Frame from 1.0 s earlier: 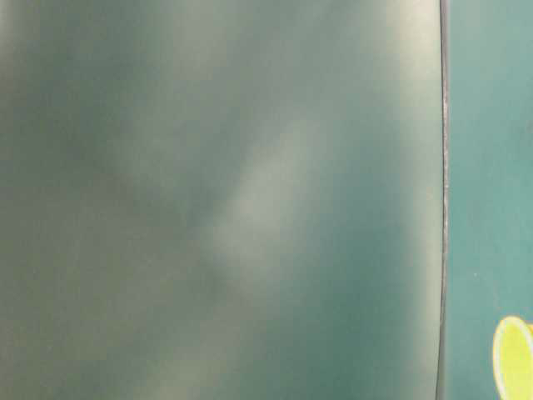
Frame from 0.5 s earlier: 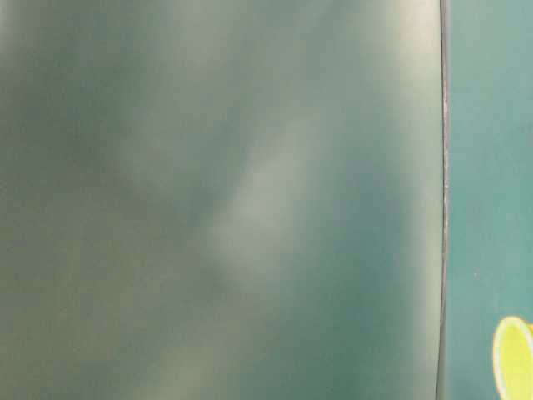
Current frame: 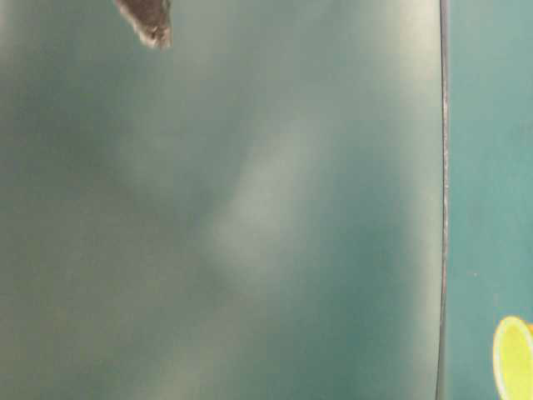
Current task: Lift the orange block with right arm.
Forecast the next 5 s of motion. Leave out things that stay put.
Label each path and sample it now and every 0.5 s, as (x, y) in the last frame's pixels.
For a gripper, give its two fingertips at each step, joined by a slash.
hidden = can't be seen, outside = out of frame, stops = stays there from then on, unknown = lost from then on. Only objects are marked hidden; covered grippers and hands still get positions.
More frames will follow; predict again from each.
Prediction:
orange block: hidden hidden hidden hidden hidden hidden hidden hidden (498, 206) (416, 221) (369, 218)
black robot gripper: (155, 45)/(167, 42) (206, 134)/(215, 126) (310, 192)/(322, 179) (436, 217)/(441, 206) (521, 222)/(522, 206) (531, 182)/(531, 170) (531, 191)/(531, 177) (531, 192)/(531, 184) (519, 209)/(517, 202) (430, 228)/(428, 220) (382, 226)/(382, 218)

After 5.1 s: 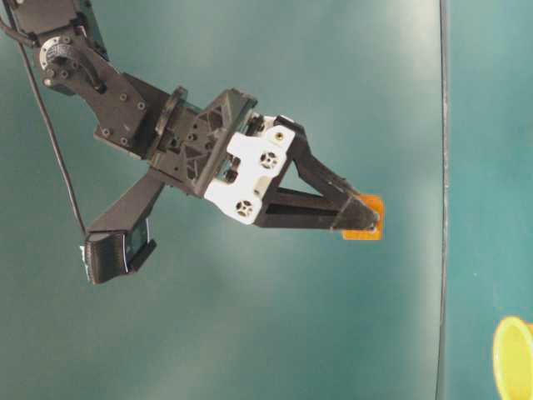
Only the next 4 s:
orange block: (363, 217) (364, 217) (364, 217) (364, 217) (364, 217) (337, 221) stops
black robot gripper: (376, 225)/(376, 217) (376, 224)/(376, 216) (376, 224)/(376, 216) (376, 224)/(376, 216) (376, 224)/(376, 216) (349, 229)/(349, 220) stops

